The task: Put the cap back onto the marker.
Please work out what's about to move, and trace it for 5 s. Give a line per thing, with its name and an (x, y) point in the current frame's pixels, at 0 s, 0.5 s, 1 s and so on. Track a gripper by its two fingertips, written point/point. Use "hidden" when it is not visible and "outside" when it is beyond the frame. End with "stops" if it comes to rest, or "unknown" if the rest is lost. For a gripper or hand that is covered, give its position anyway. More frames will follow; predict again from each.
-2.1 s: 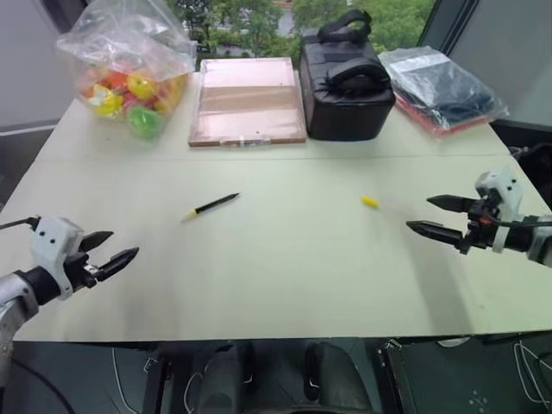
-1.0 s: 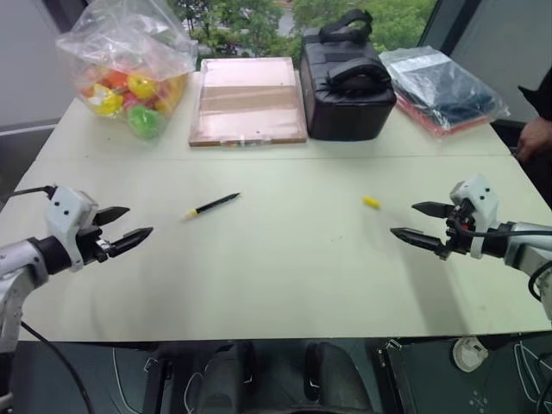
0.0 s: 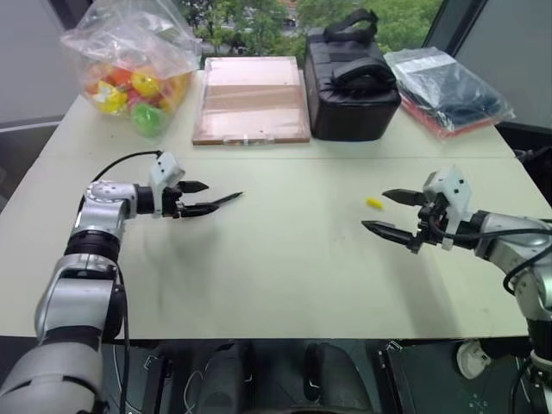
black marker with yellow end: (215, 205) (217, 204) (219, 205) (221, 203) (224, 193) (227, 184) (225, 185) (220, 185) (222, 185) (218, 188) (214, 191)
yellow marker cap: (374, 204) (378, 204) (378, 204) (377, 204) (374, 203) (372, 202) (371, 200) (370, 191) (360, 202) (357, 202) (355, 201)
left gripper: (209, 187)/(219, 207) (218, 191)/(229, 209) (225, 194)/(232, 205) (230, 196)/(232, 200) (233, 187)/(234, 191) (236, 178)/(237, 183) (234, 178)/(235, 184) (229, 177)/(231, 183) (230, 177)/(232, 183) (228, 180)/(229, 186) (224, 183)/(226, 189)
right gripper: (382, 193)/(361, 222) (386, 194)/(363, 223) (387, 193)/(364, 221) (388, 193)/(365, 219) (386, 193)/(364, 216) (384, 192)/(364, 212) (380, 195)/(369, 206) (376, 194)/(370, 199) (371, 199)/(363, 213) (366, 202)/(360, 212) (361, 201)/(356, 208)

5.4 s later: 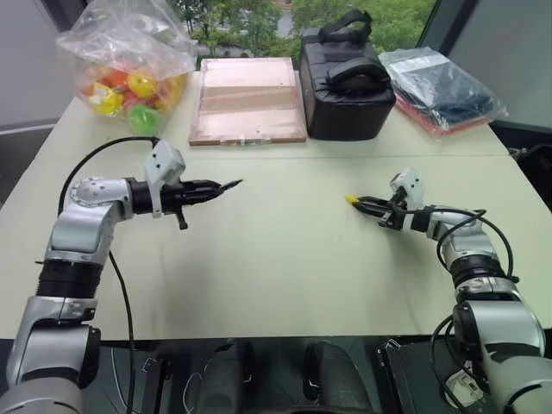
black marker with yellow end: (211, 193) (225, 180) (250, 180) (268, 182) (274, 182) (279, 185) (282, 185) (281, 182) (284, 187) (288, 192) (228, 168)
yellow marker cap: (354, 200) (349, 178) (335, 177) (324, 183) (318, 181) (315, 184) (312, 185) (311, 182) (314, 187) (317, 194) (253, 153)
left gripper: (222, 185)/(223, 191) (236, 174)/(237, 180) (261, 176)/(261, 182) (278, 178)/(277, 184) (284, 178)/(283, 184) (288, 181)/(287, 187) (291, 181)/(290, 187) (290, 179)/(289, 185) (294, 184)/(293, 190) (298, 190)/(298, 196) (235, 161)/(237, 166)
right gripper: (357, 199)/(353, 204) (354, 175)/(350, 182) (340, 173)/(337, 182) (328, 180)/(326, 188) (323, 178)/(320, 186) (318, 180)/(316, 189) (316, 180)/(313, 190) (315, 178)/(312, 187) (312, 175)/(310, 193) (310, 172)/(307, 200) (392, 104)/(372, 126)

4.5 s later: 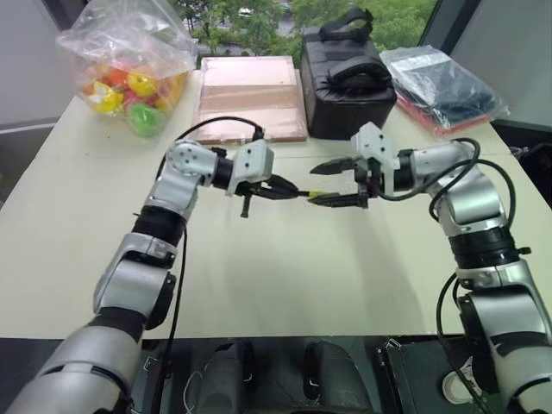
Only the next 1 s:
black marker with yellow end: (288, 192) (228, 168) (182, 204)
yellow marker cap: (317, 194) (253, 153) (192, 180)
left gripper: (298, 190)/(298, 196) (235, 161)/(237, 166) (185, 196)/(189, 198)
right gripper: (310, 172)/(307, 200) (392, 104)/(372, 126) (384, 135)/(360, 147)

